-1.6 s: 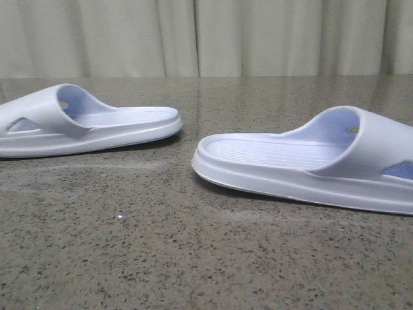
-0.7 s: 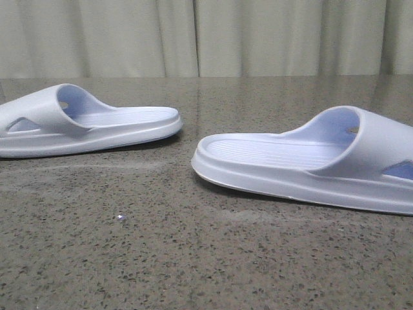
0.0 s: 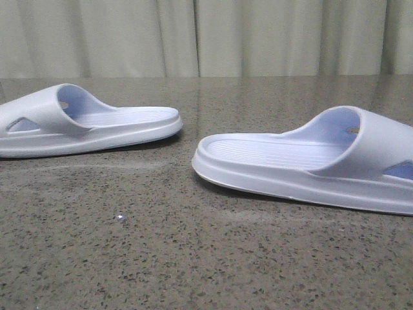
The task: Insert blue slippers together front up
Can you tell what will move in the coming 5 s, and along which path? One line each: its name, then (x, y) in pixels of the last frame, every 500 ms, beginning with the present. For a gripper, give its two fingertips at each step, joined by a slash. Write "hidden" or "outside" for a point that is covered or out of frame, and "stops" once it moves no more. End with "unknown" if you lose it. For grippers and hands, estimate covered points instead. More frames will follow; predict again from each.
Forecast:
light blue slipper: (81, 123) (81, 123) (81, 123) (81, 123) (81, 123) (81, 123) (81, 123) (81, 123) (81, 123) (80, 117) (82, 85)
light blue slipper: (316, 163) (316, 163) (316, 163) (316, 163) (316, 163) (316, 163) (315, 164) (314, 165) (314, 165) (313, 161) (309, 103)

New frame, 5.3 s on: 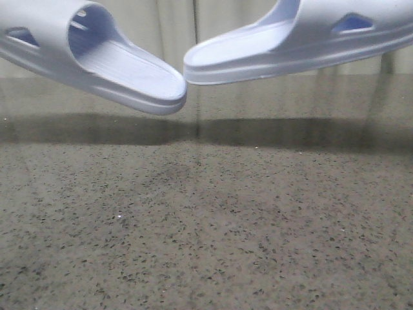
light blue slipper: (84, 55) (110, 25) (165, 10) (119, 36) (116, 35) (117, 28) (119, 21) (98, 27) (82, 67) (86, 103) (90, 113)
light blue slipper: (306, 37) (268, 8) (294, 5) (214, 23) (195, 32) (181, 26) (182, 18) (171, 26) (163, 68) (163, 88) (161, 85)
right gripper: outside outside outside (300, 26)/(316, 39) (268, 60)/(285, 72) (234, 43)/(251, 55) (228, 23)/(242, 42) outside outside outside outside

